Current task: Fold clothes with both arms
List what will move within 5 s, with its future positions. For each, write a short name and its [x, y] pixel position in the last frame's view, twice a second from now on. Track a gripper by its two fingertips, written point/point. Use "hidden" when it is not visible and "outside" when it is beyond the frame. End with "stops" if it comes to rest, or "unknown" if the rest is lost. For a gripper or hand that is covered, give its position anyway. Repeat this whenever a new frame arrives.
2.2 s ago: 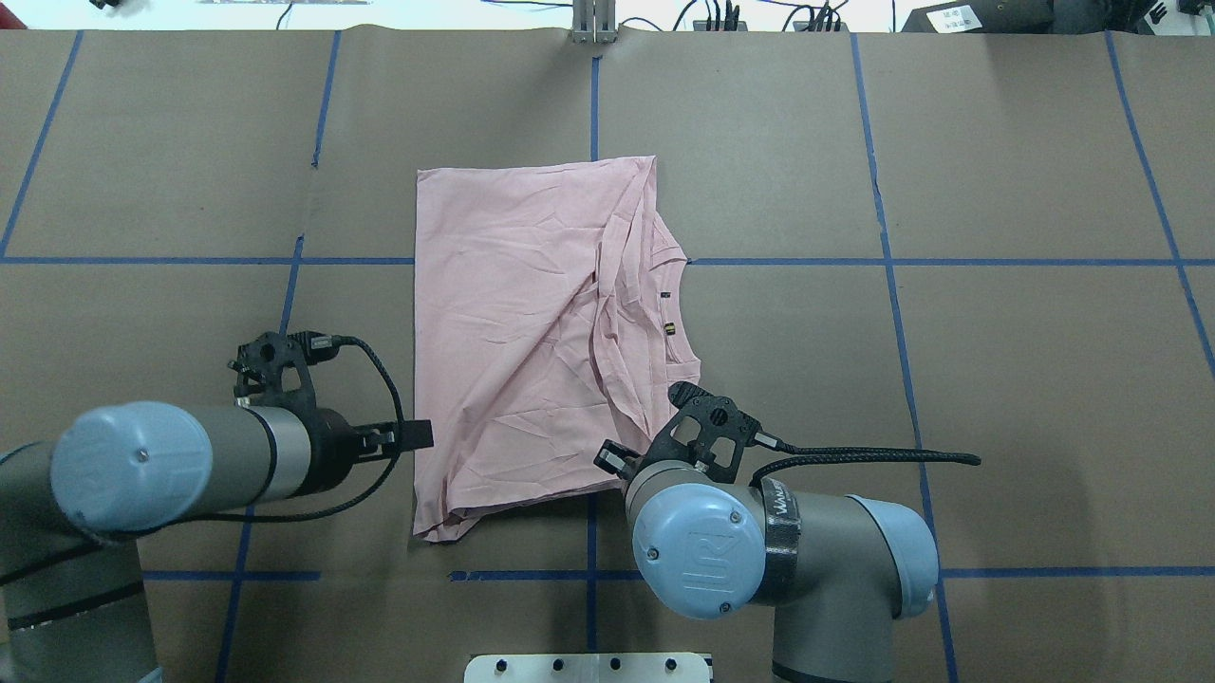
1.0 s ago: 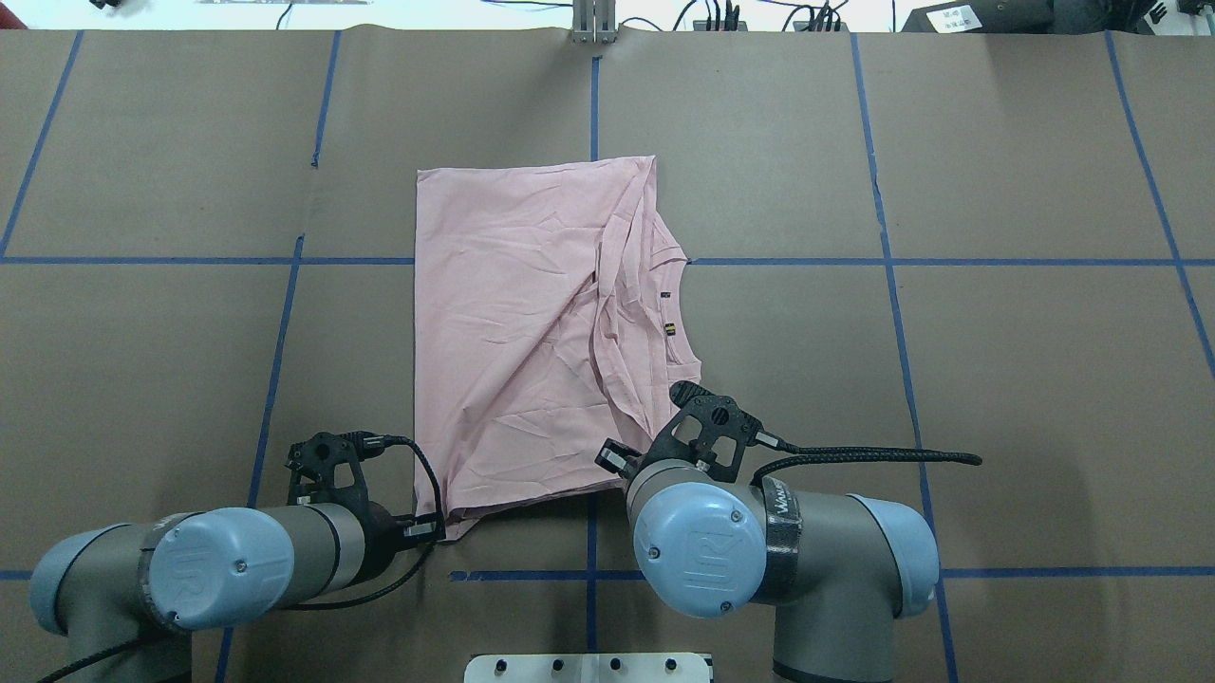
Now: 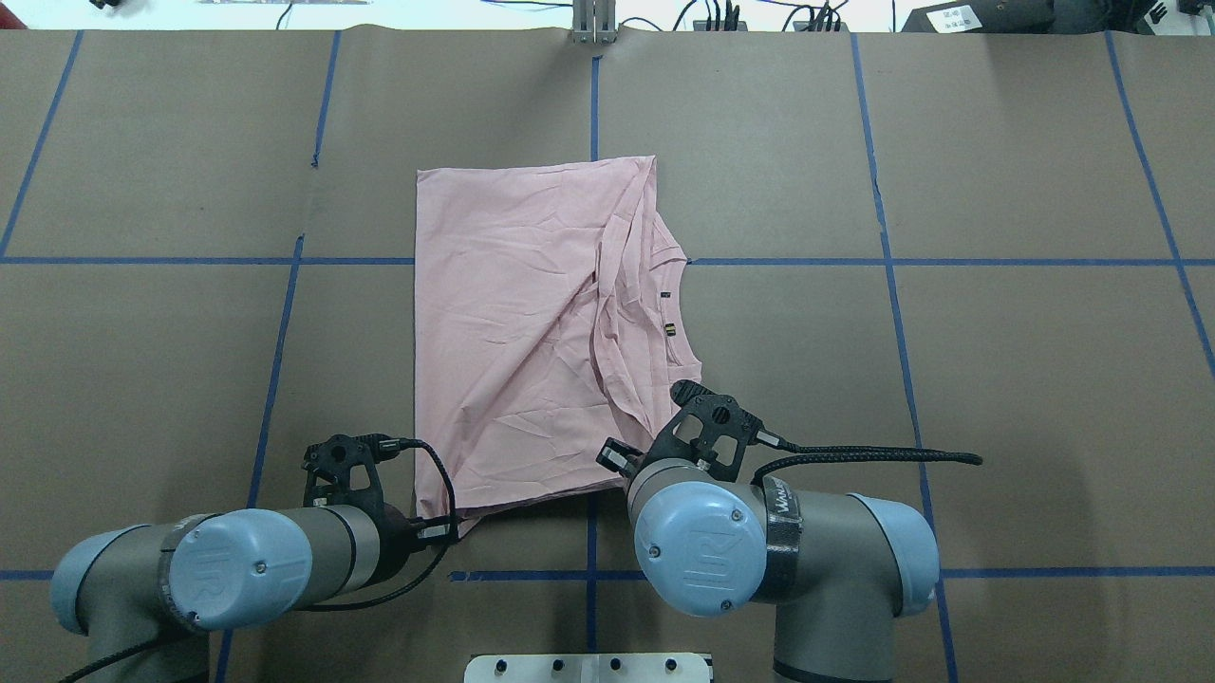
pink shirt: [545, 338] [547, 338] [551, 339] [573, 365] [599, 421] [594, 396] [597, 388] stops
robot's left gripper: [428, 529]/[444, 526] [423, 521]/[441, 518] [430, 511]/[432, 511] [432, 505]/[434, 505] [439, 528]/[440, 528] [459, 435]/[461, 435] [464, 332]/[466, 332] [419, 213]/[455, 215] [382, 186]/[450, 197] [333, 201]/[400, 224] [129, 141]/[195, 183]
robot's right gripper: [647, 465]/[648, 466] [647, 464]/[649, 465] [650, 462]/[651, 463] [685, 467]/[686, 468] [727, 503]/[729, 504] [697, 437]/[699, 437] [684, 341]/[686, 342] [672, 231]/[699, 242] [685, 187]/[750, 204] [773, 190]/[844, 197] [1019, 190]/[1091, 180]

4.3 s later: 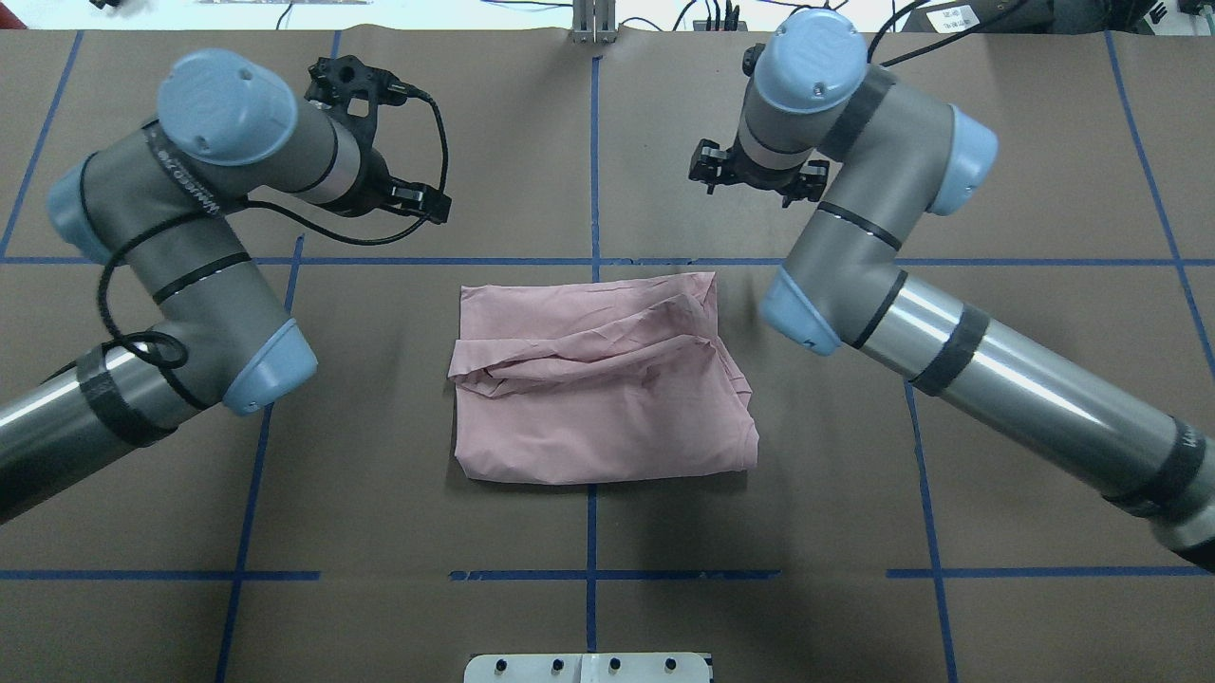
robot's left gripper: [370, 196]/[437, 212] [255, 183]/[322, 214] outside/[36, 163] outside outside outside outside stops
robot's right gripper: [713, 188]/[781, 200] [881, 190]/[953, 189] [1165, 216]/outside outside outside outside stops

